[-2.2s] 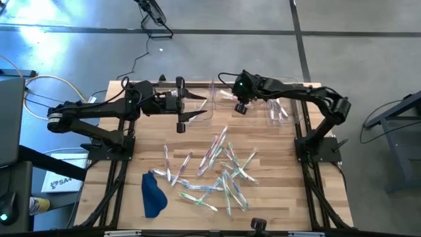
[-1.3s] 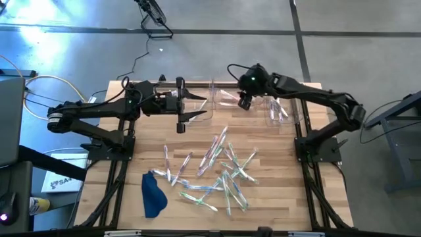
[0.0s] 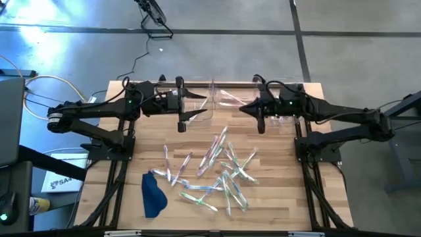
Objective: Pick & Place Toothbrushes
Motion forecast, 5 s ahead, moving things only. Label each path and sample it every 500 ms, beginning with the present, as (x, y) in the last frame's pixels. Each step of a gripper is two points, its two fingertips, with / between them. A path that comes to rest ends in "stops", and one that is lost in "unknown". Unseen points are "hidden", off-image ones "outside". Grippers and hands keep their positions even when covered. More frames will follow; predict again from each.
robot's left gripper: (207, 98)/(208, 109) (207, 102)/(207, 113) (199, 116)/(200, 124) (199, 116)/(200, 124) (199, 116)/(200, 124) (199, 116)/(200, 124) (199, 116)/(200, 124) (198, 119)/(200, 126) (181, 149)/(184, 154) (162, 158)/(168, 163) (159, 166)/(166, 169)
robot's right gripper: (240, 109)/(240, 109) (239, 126)/(239, 126) (239, 126)/(239, 126) (239, 126)/(239, 126) (239, 126)/(239, 126) (239, 126)/(239, 126) (239, 122)/(239, 121) (240, 116)/(240, 116) (240, 119)/(240, 119) stops

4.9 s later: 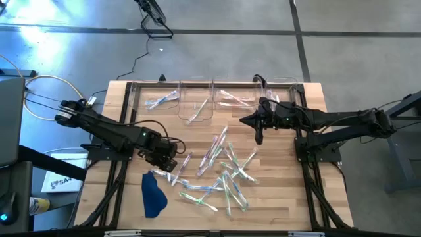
wrapped purple toothbrush: (167, 163) (167, 163) (167, 163) (168, 163) (170, 163) (172, 162) (174, 162) (195, 139) (220, 113) (230, 103) (235, 97)
robot's left gripper: (159, 166)/(165, 169) (161, 164)/(167, 167) (163, 165)/(169, 168) (166, 167)/(172, 170) (166, 168)/(171, 170) (167, 168)/(168, 169) (174, 165)/(175, 166) (201, 141)/(202, 143) (224, 113)/(225, 116) (230, 103)/(231, 105) (240, 100)/(240, 102)
robot's right gripper: (240, 120)/(240, 120) (240, 120)/(240, 120) (240, 120)/(240, 120) (240, 120)/(240, 120) (240, 120)/(240, 120) (240, 120)/(240, 120) (240, 121)/(240, 120) (240, 120)/(240, 120) (237, 123)/(237, 123) (243, 115)/(243, 114) (247, 113)/(247, 113)

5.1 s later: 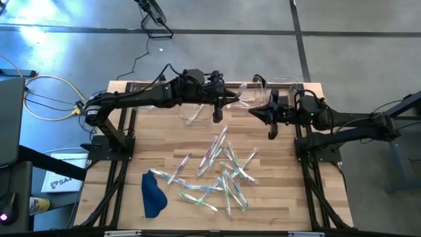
wrapped purple toothbrush: (236, 96) (238, 98) (239, 101) (239, 103) (239, 105) (239, 105) stops
robot's left gripper: (239, 97)/(239, 100) (241, 100)/(241, 102) (241, 102)/(241, 105) (241, 105)/(241, 108) (242, 106)/(242, 108) (242, 106)/(242, 109) (242, 107)/(241, 109) (241, 107)/(241, 110) (241, 108)/(241, 110) (241, 108)/(241, 110) (242, 104)/(241, 113)
robot's right gripper: (249, 110)/(249, 110) (249, 107)/(249, 107) (249, 105)/(249, 105) (249, 105)/(249, 105) (252, 98)/(252, 98) (248, 104)/(250, 98) (239, 111)/(241, 101) (239, 108)/(240, 102) (239, 107)/(239, 107) stops

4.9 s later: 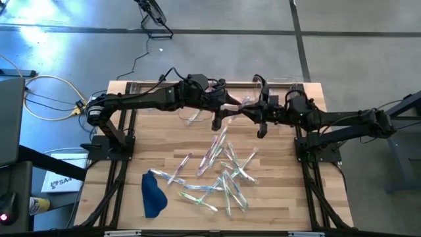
wrapped purple toothbrush: (239, 109) (253, 102) (269, 98) (274, 96) (276, 93) (276, 93) (275, 93) (275, 93) (272, 96) (272, 100) (272, 101)
robot's right gripper: (239, 109)/(239, 109) (254, 98)/(255, 98) (269, 95)/(269, 95) (273, 92)/(273, 92) (276, 90)/(276, 89) (279, 87)/(279, 87) (279, 87)/(279, 87) (275, 90)/(275, 90) (274, 94)/(274, 94) (277, 98)/(278, 98) (278, 98)/(279, 98)

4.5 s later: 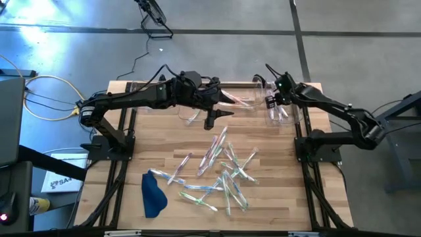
robot's left gripper: (235, 103)/(234, 113) (235, 103)/(234, 113) (235, 103)/(234, 113) (235, 103)/(234, 113) (235, 103)/(234, 113) (234, 99)/(234, 109) (228, 103)/(229, 113) (212, 119)/(214, 127) (193, 133)/(196, 141) (188, 144)/(192, 151) (175, 154)/(180, 160)
robot's right gripper: (277, 98)/(278, 98) (278, 98)/(279, 98) (277, 100)/(281, 99) (274, 98)/(280, 97) (267, 92)/(269, 91) (258, 95)/(259, 94) (252, 106)/(252, 105) (251, 109)/(251, 107) (251, 106)/(252, 104) stops

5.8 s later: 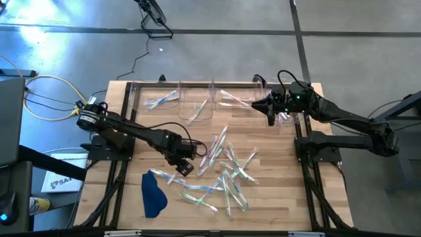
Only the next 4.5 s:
wrapped mauve toothbrush: (180, 169) (180, 169) (180, 169) (179, 169) (179, 169) (180, 167) (189, 158) (216, 128) (233, 103) (234, 97)
robot's left gripper: (177, 164)/(182, 170) (175, 166)/(180, 171) (174, 167)/(179, 172) (175, 172)/(180, 177) (175, 173)/(178, 175) (175, 172)/(176, 173) (188, 164)/(189, 165) (220, 132)/(220, 133) (237, 102)/(237, 103) (237, 101)/(237, 102)
robot's right gripper: (251, 105)/(252, 104) (251, 106)/(252, 104) (249, 106)/(249, 105) (248, 106)/(249, 104) (248, 105)/(249, 104) (248, 105)/(249, 104) (248, 107)/(248, 105) (253, 113)/(253, 111) (258, 102)/(257, 100) (250, 97)/(250, 91)

